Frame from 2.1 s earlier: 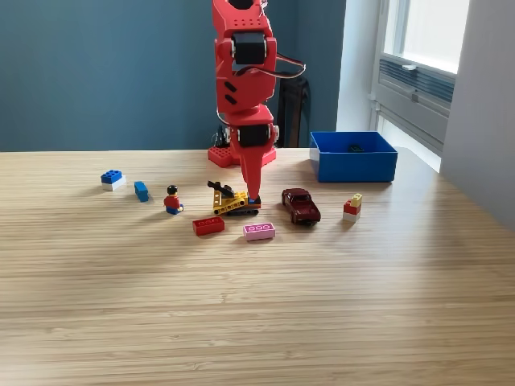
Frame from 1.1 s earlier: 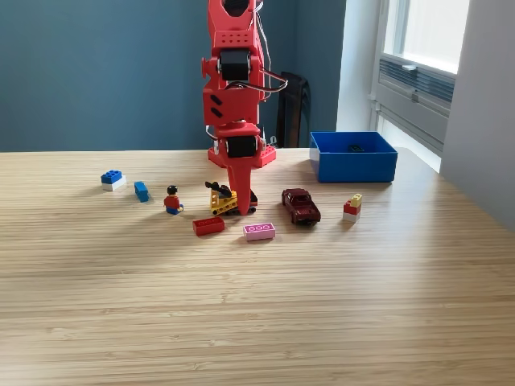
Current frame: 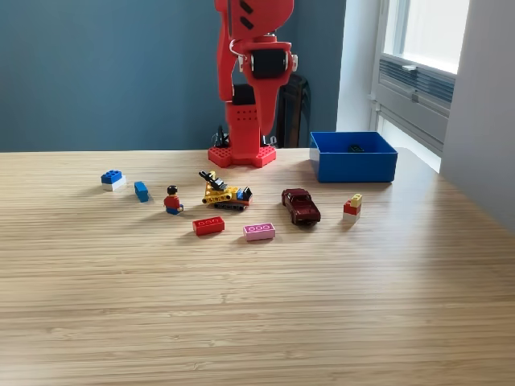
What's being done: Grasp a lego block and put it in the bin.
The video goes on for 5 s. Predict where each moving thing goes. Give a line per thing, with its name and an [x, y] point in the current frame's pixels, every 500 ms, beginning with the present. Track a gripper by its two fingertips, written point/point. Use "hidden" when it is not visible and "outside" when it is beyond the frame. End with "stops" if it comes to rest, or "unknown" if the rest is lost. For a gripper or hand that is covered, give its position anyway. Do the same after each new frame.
yellow lego excavator: [226, 193] [226, 193] [226, 193] [223, 194] [217, 196] [216, 186] [280, 140] [337, 119] [362, 115] [357, 148] [356, 155]
gripper: [266, 136]/[266, 136] [254, 169]/[255, 178] [239, 192]/[239, 205] [239, 200]/[240, 213] [238, 207]/[238, 214] [239, 191]/[238, 199] [289, 145]/[293, 151] [350, 125]/[364, 128] [354, 115]/[369, 116] [354, 115]/[378, 117] [354, 122]/[373, 125]

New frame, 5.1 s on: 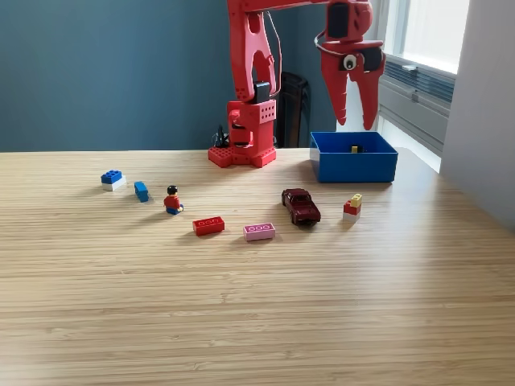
gripper: [346, 127]/[362, 130] [293, 143]/[299, 148] [274, 158]/[278, 163] [270, 164]/[272, 170] [246, 176]/[241, 182] [213, 189]/[198, 197] [183, 194]/[163, 201] [177, 199]/[157, 204] [180, 200]/[161, 205] [186, 206]/[169, 214] [181, 208]/[169, 213]

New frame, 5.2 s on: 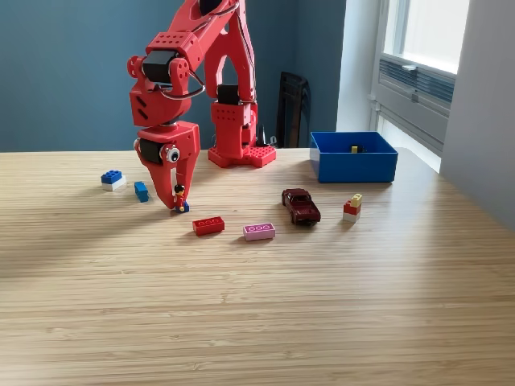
red and blue lego minifigure: [180, 199] [185, 199] [190, 199] [196, 200] [208, 200] [219, 199] [221, 199] stops
gripper: [181, 207]/[176, 209] [180, 206]/[180, 206] [190, 208]/[179, 214] [197, 209]/[190, 214] [206, 209]/[203, 211] [213, 206]/[210, 209] [219, 207]/[207, 222] [235, 207]/[230, 220] [236, 206]/[233, 214] [224, 206]/[220, 216] [221, 206]/[217, 216]

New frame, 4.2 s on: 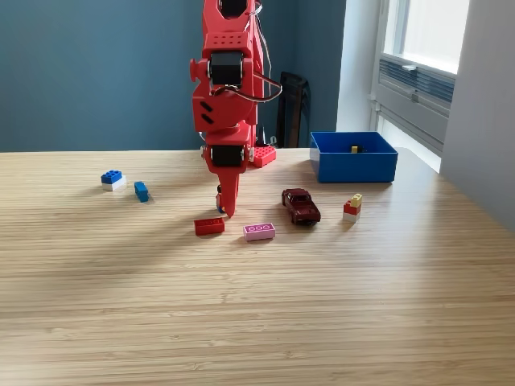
red and blue lego minifigure: [223, 199] [223, 199] [223, 199] [224, 199] [93, 207] hidden hidden hidden hidden hidden hidden
blue lego brick: [142, 191] [142, 191] [142, 191] [142, 191] [142, 178] [146, 162] [151, 154] stops
blue and white lego stack: [113, 180] [113, 180] [113, 180] [113, 180] [107, 180] [103, 179] stops
gripper: [234, 205]/[231, 215] [221, 206]/[216, 216] [225, 206]/[221, 216] [228, 206]/[225, 215] [228, 205]/[226, 211] [229, 198]/[229, 199] [226, 191]/[226, 192] [232, 183]/[232, 183] [233, 184]/[233, 184] [233, 186]/[233, 186] [255, 187]/[255, 188]

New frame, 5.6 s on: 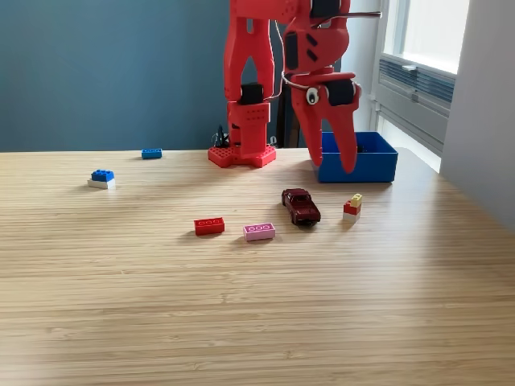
yellow, red and white lego stack: [352, 208] [352, 208] [352, 208] [351, 208] [357, 197] [368, 177] [384, 127] [375, 119] [367, 121] hidden hidden
gripper: [319, 169]/[339, 176] [342, 189]/[369, 201] [339, 211]/[364, 226] [347, 214]/[367, 225] [350, 210]/[356, 213] [365, 188]/[370, 191] [383, 133]/[389, 134] [364, 126]/[370, 128] [360, 129]/[380, 135] [375, 125]/[386, 127] [317, 147]/[324, 151]

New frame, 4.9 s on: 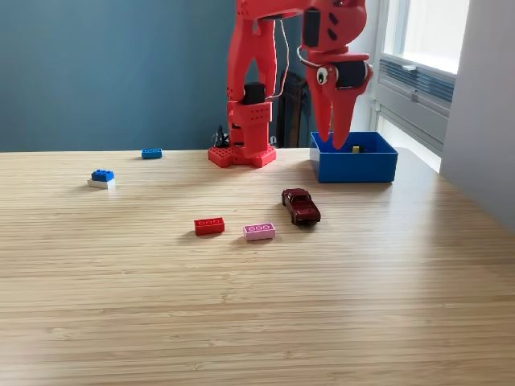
red lego brick: [209, 227] [209, 227] [209, 227] [209, 227] [209, 227] [209, 227] [209, 227] [209, 225] [217, 213] [257, 183] [327, 149]
gripper: [326, 144]/[333, 148] [314, 152]/[321, 158] [316, 153]/[323, 159] [257, 175]/[257, 181] [226, 196]/[228, 209] [212, 205]/[215, 217] [213, 224]/[216, 239] [210, 227]/[210, 232] [211, 225]/[210, 229] [256, 180]/[256, 182] [323, 153]/[327, 155]

